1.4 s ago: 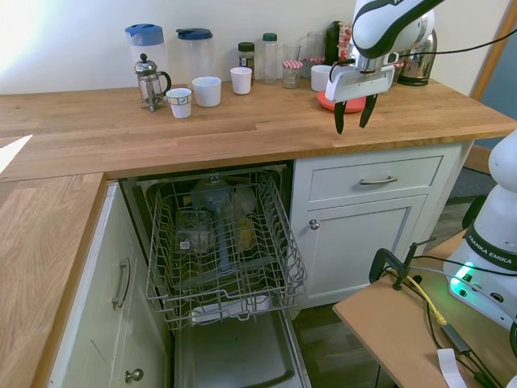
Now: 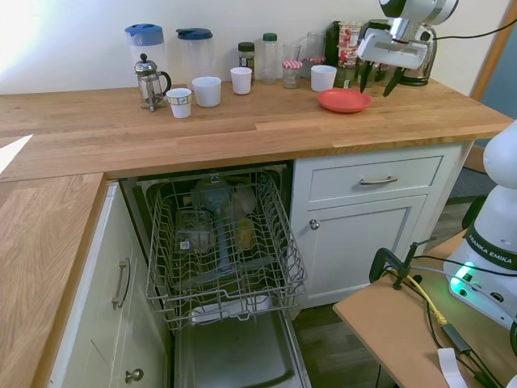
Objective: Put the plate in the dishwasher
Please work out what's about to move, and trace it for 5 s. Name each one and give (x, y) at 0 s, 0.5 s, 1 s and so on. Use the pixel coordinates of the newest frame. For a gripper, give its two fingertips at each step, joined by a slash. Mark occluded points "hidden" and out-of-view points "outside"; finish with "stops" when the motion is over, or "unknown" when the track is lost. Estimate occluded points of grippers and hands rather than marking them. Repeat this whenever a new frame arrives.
red plate: (344, 100) (344, 100) (344, 100) (344, 100) (344, 100) (341, 102) (336, 98) (309, 91) (259, 111) (226, 155) (207, 198)
robot gripper: (361, 93)/(385, 96) (357, 94)/(378, 99) (356, 96)/(374, 102) (358, 99)/(370, 105) (359, 102)/(367, 108) (360, 104)/(365, 108) (358, 99)/(360, 99) (332, 87)/(335, 88) (284, 99)/(287, 99) (250, 133)/(252, 132) (225, 168)/(227, 167)

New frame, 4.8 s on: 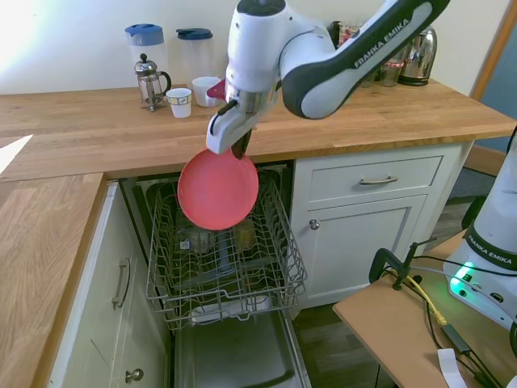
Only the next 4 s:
red plate: (218, 188) (192, 211) (196, 198) (201, 221) (201, 240) (197, 251) (197, 255) (198, 260) (199, 263)
robot gripper: (239, 159)/(241, 158) (207, 180)/(209, 179) (210, 179)/(212, 178) (211, 209)/(212, 207) (203, 232)/(205, 230) (187, 238)/(190, 234) (176, 228)/(184, 217) (164, 217)/(178, 200) (158, 211)/(174, 190)

